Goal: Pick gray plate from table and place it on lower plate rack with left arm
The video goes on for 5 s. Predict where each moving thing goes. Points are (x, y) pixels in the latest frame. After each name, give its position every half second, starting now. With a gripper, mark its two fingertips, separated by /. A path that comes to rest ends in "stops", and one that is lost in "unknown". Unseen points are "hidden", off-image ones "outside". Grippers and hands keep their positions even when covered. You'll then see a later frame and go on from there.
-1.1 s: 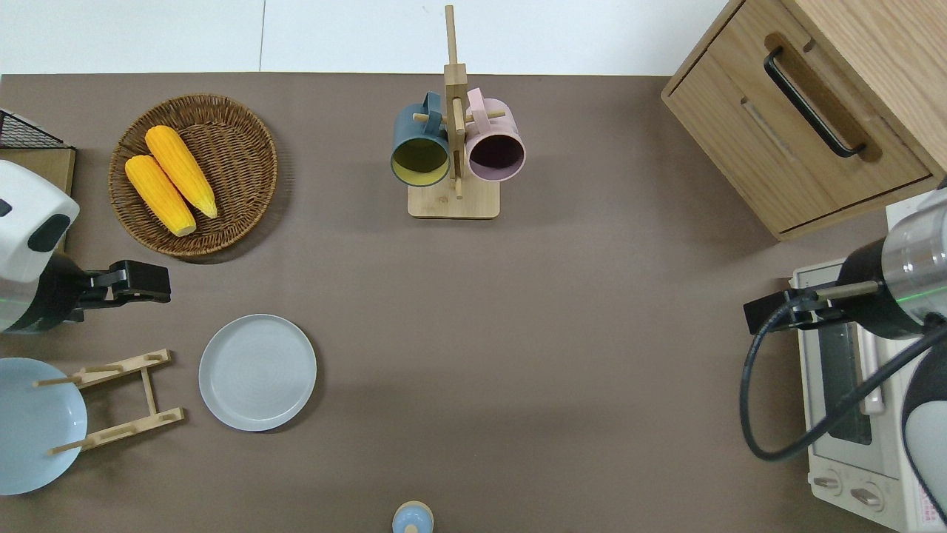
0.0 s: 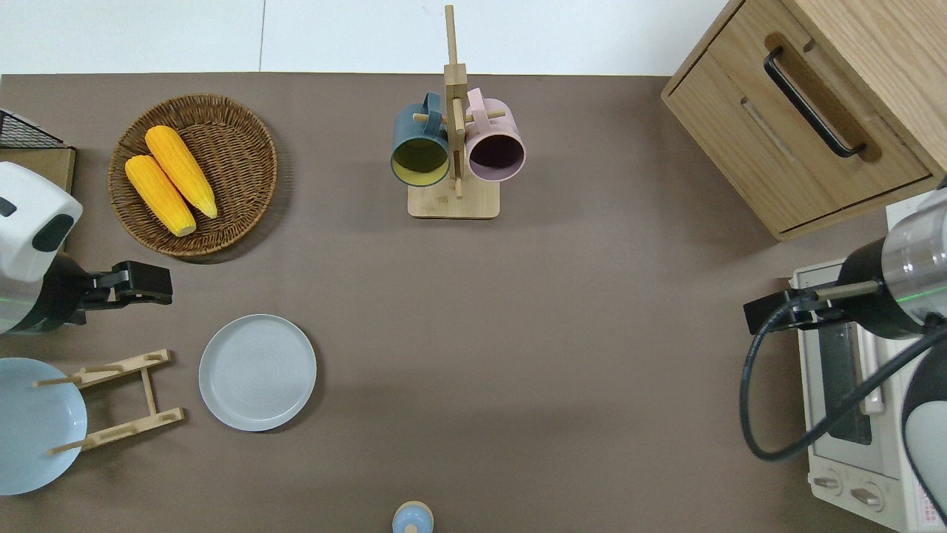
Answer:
gray plate: (257, 372) (257, 372) (257, 372) (257, 372) (257, 372) (260, 371) (262, 370) (260, 360) (227, 355) (168, 357) (130, 368)
robot's left gripper: (166, 297)/(87, 316) (172, 304)/(94, 323) (192, 325)/(121, 339) (204, 357)/(141, 371) (227, 374)/(169, 388) (239, 381)/(184, 394) (237, 383)/(209, 391) (221, 382)/(216, 384) (197, 379)/(192, 381) (119, 380)/(112, 381) (27, 397)/(18, 398)

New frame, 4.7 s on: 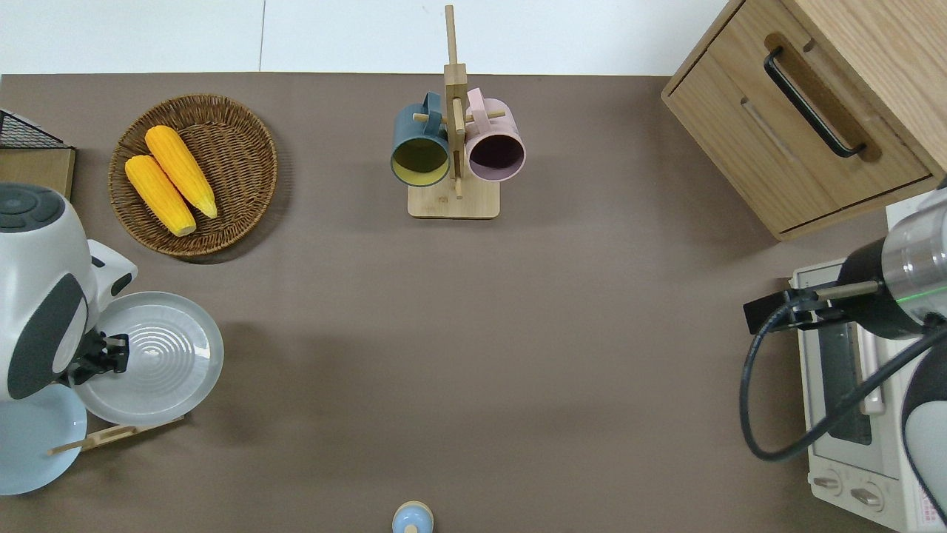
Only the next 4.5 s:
gray plate: (148, 358) (120, 373) (93, 387) (73, 398) (85, 398) (97, 398) (105, 398) stops
robot's left gripper: (83, 383)/(75, 384) outside outside (5, 424)/outside (15, 427)/(8, 429) (63, 421)/(8, 436) (99, 393)/(25, 419) (128, 336)/(42, 377) (143, 322)/(49, 354) (146, 319)/(50, 327)

